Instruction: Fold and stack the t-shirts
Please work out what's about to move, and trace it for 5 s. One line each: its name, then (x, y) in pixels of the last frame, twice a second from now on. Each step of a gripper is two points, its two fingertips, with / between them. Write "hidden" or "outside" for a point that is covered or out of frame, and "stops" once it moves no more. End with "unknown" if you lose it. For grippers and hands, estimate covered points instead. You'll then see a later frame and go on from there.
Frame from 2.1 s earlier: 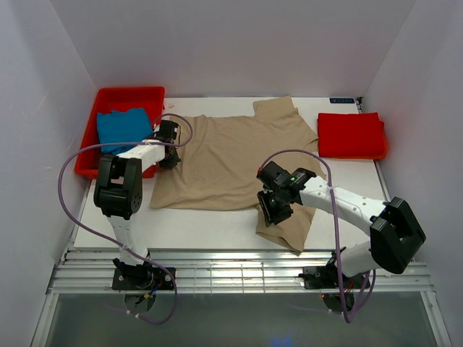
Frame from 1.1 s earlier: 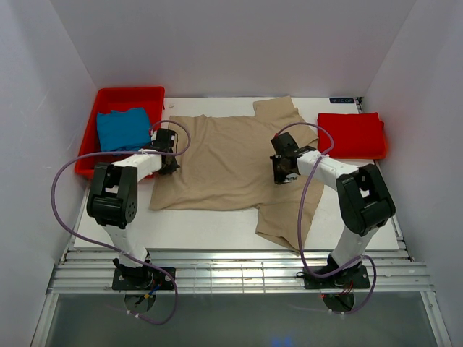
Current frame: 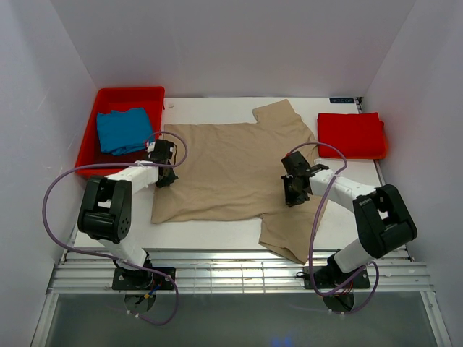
robot's left gripper: (168, 183)/(168, 183) (167, 128)/(178, 125) (161, 135)/(170, 133) (160, 125)/(169, 123) (164, 129)/(173, 128) (164, 127)/(172, 125) (164, 127)/(172, 125) (164, 127)/(172, 125) (163, 128)/(170, 126) (164, 127)/(164, 127) (165, 130)/(165, 130)
robot's right gripper: (290, 204)/(290, 204) (284, 131)/(295, 131) (296, 120)/(306, 120) (294, 117)/(303, 118) (290, 119)/(300, 120) (292, 118)/(302, 119) (295, 110)/(305, 111) (291, 113)/(301, 115) (288, 113)/(296, 115) (290, 115)/(290, 115) (289, 115)/(289, 115)

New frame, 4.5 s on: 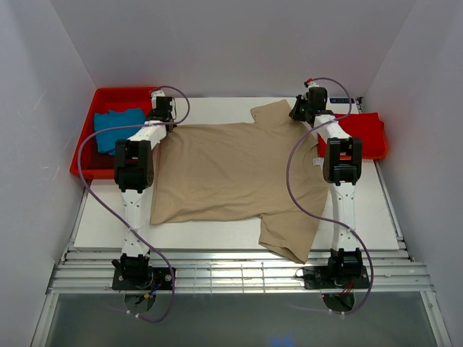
tan t-shirt: (244, 178) (244, 179) (244, 181) (243, 185) (243, 189) (243, 193) stops
robot's left gripper: (164, 127)/(164, 127) (165, 130)/(165, 130) (163, 136)/(163, 136) (162, 134)/(162, 134) (163, 148)/(163, 148) (158, 146)/(158, 146) (157, 158)/(157, 158) (154, 165)/(160, 163) (166, 149)/(168, 148) (167, 159)/(168, 158) (166, 160)/(168, 159)
robot's right gripper: (290, 115)/(290, 115) (289, 114)/(289, 114) (288, 121)/(288, 121) (290, 131)/(290, 131) (293, 142)/(293, 142) (296, 147)/(296, 147) (299, 150)/(299, 150) (305, 161)/(311, 161) (300, 147)/(306, 147) (303, 148)/(310, 148) (303, 155)/(309, 155)

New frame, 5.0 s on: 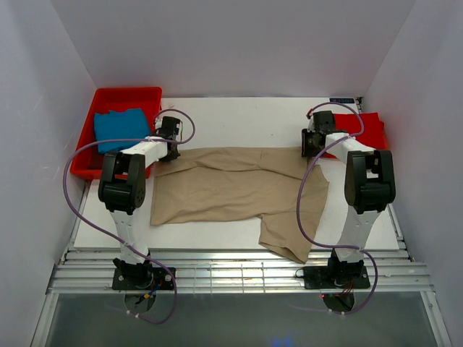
robot's left gripper: (166, 160)/(168, 159) (165, 161)/(167, 160) (164, 162)/(166, 161) (163, 163)/(165, 163) (163, 164)/(165, 163) (163, 163)/(164, 163) (160, 162)/(163, 162) (158, 164)/(161, 164) stops
robot's right gripper: (303, 155)/(309, 155) (305, 155)/(307, 155) (306, 149)/(307, 149) (303, 161)/(304, 161) (301, 182)/(301, 182) (302, 192)/(311, 191) (282, 170)/(290, 170) (276, 165)/(283, 165) (276, 166)/(278, 166) (275, 168)/(275, 168) (269, 190)/(270, 190)

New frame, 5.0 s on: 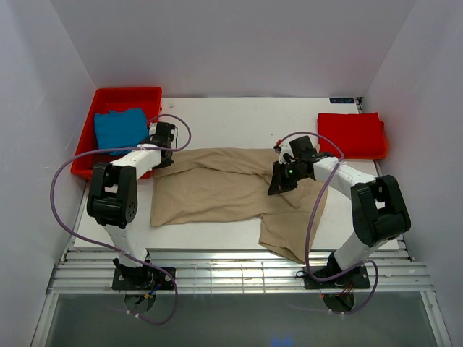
tan t-shirt: (243, 195) (243, 195) (243, 195) (243, 195) (243, 195) (243, 195) (243, 197) (243, 198) (243, 198) (244, 195) (245, 185)
robot's right gripper: (269, 193)/(269, 193) (264, 182)/(273, 182) (269, 172)/(278, 172) (272, 171)/(280, 171) (274, 171)/(275, 171) (273, 168)/(275, 168) (260, 204)/(266, 203) (275, 168)/(278, 168) (292, 168)/(293, 168) (300, 166)/(300, 166) (299, 154)/(300, 154)

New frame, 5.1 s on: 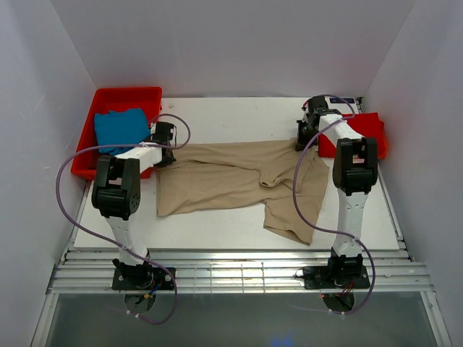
robot's left gripper: (164, 165)/(164, 165) (165, 162)/(165, 162) (169, 143)/(172, 142) (176, 154)/(179, 153) (175, 153)/(178, 153) (174, 157)/(177, 157) (164, 170)/(168, 169) (158, 196)/(164, 194) (158, 210)/(166, 208) stops
robot's right gripper: (297, 150)/(298, 150) (294, 145)/(295, 145) (296, 140)/(300, 140) (291, 159)/(294, 160) (286, 176)/(287, 176) (286, 187)/(287, 187) (296, 176)/(299, 176) (296, 176)/(301, 177) (300, 198)/(308, 199) (302, 208)/(313, 210) (306, 233)/(318, 236)

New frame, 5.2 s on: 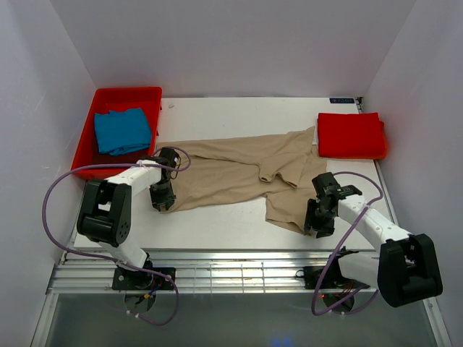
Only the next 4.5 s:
tan t-shirt: (246, 177) (246, 177) (246, 177) (246, 175) (244, 170) (242, 164) (241, 160) stops
robot's left gripper: (160, 210)/(167, 209) (160, 210)/(167, 209) (163, 209)/(163, 209) (162, 205)/(162, 205) (159, 184)/(159, 184) (161, 168)/(161, 168) (161, 165)/(161, 165) (159, 160)/(159, 160) (160, 160)/(160, 160) (158, 157)/(158, 157)
robot's right gripper: (306, 233)/(317, 236) (306, 230)/(313, 232) (312, 233)/(313, 233) (315, 223)/(315, 223) (303, 175)/(303, 175) (305, 149)/(305, 149) (306, 140)/(306, 140) stops

